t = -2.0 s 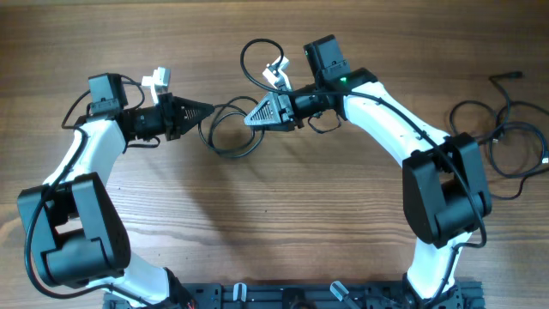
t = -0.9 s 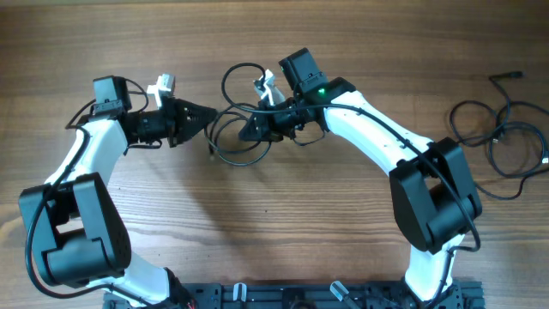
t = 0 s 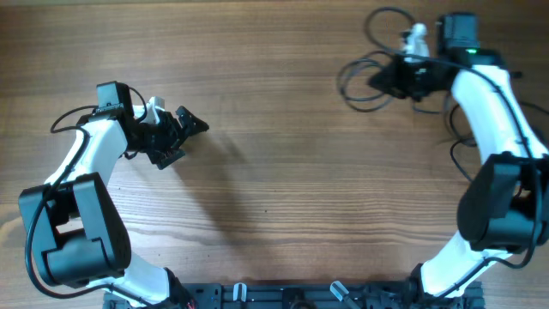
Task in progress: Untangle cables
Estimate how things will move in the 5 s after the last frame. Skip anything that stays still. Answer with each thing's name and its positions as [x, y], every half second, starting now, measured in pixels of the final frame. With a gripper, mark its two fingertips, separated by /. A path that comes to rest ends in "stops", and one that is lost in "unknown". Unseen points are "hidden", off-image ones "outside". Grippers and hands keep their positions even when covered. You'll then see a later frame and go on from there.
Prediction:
small coiled black cable: [367, 83] [457, 118] [458, 129] stops
robot's left gripper: [186, 151]/[207, 127] [185, 152]/[207, 127] [184, 150]/[206, 126] [184, 147]/[207, 124] [183, 130]/[209, 116] [177, 112]/[206, 110] [178, 112]/[207, 110] [153, 105]/[200, 129] [162, 166]/[216, 205] [123, 152]/[186, 173] [131, 149]/[180, 155]
robot's right gripper: [370, 82]/[371, 83] [464, 108]/[469, 112] [469, 98]/[505, 123] [459, 91]/[493, 117] stops

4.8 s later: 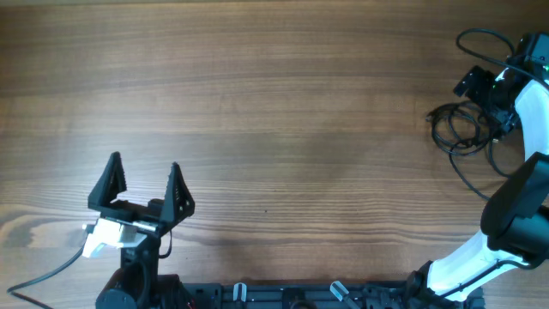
robot's left gripper: [116, 152]/[173, 164] [145, 165]/[187, 161] stops
robot's right gripper: [459, 91]/[492, 116] [459, 91]/[492, 116] [459, 91]/[492, 116] [459, 91]/[492, 116] [459, 91]/[492, 116] [521, 47]/outside [525, 57]/outside [469, 121]/[525, 142] [435, 161]/[483, 176] [443, 157]/[504, 148] [388, 159]/[438, 148]

